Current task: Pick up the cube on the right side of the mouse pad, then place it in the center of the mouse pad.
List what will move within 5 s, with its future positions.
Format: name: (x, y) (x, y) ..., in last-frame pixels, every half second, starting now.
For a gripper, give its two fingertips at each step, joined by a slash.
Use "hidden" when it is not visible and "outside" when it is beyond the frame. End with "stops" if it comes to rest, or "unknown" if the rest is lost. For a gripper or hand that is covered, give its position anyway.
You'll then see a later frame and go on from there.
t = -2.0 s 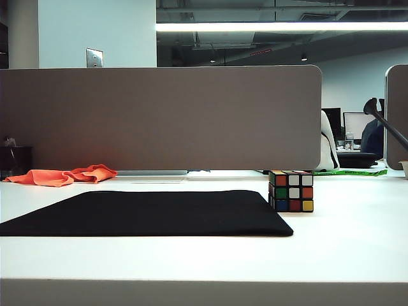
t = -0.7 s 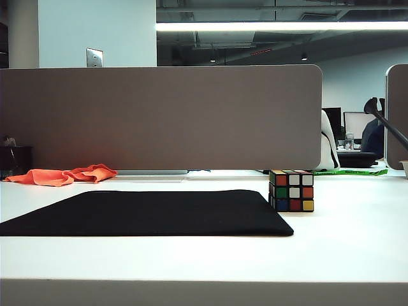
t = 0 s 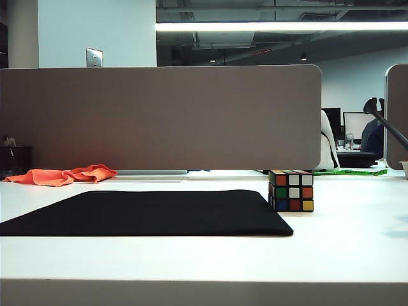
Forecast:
robot's right gripper: outside (323, 105)/(329, 104) (284, 142)/(329, 145) (268, 156)/(316, 160) (265, 164)/(312, 165) (267, 183)/(315, 184) (268, 192)/(316, 192) (269, 195)/(316, 196) (271, 194)/(319, 195) (269, 194)/(316, 196) (276, 195)/(309, 196)

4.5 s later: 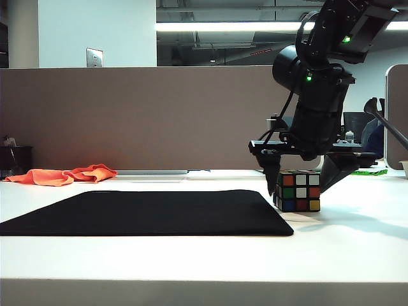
Rubik's cube: (297, 191) (296, 186) (295, 181) (282, 156) (230, 138) (171, 136) (162, 152) (163, 177) (165, 180) (166, 179) (167, 187)
robot's right gripper: (269, 194)/(316, 196) (276, 195)/(309, 196) (275, 193)/(308, 194) (261, 152)/(292, 158) (205, 129)/(235, 138) (152, 130)/(187, 140) (136, 147)/(171, 155) (141, 175)/(177, 180) (144, 178)/(178, 183) (145, 181)/(179, 185) (146, 189)/(181, 192)

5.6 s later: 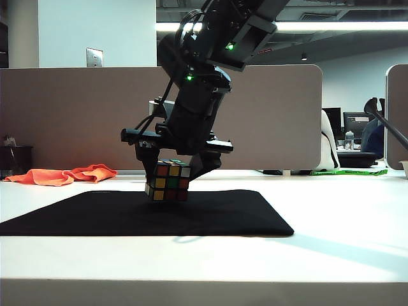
Rubik's cube: (168, 180) (166, 185) (163, 188) (158, 189) stops
robot's right gripper: (147, 182)/(181, 184) (146, 189)/(181, 190) (142, 189)/(177, 190) (135, 188)/(176, 189) (129, 147)/(170, 153) (226, 74)/(227, 74) (280, 64)/(281, 64) (353, 76)/(354, 76) (403, 55)/(404, 56) outside outside

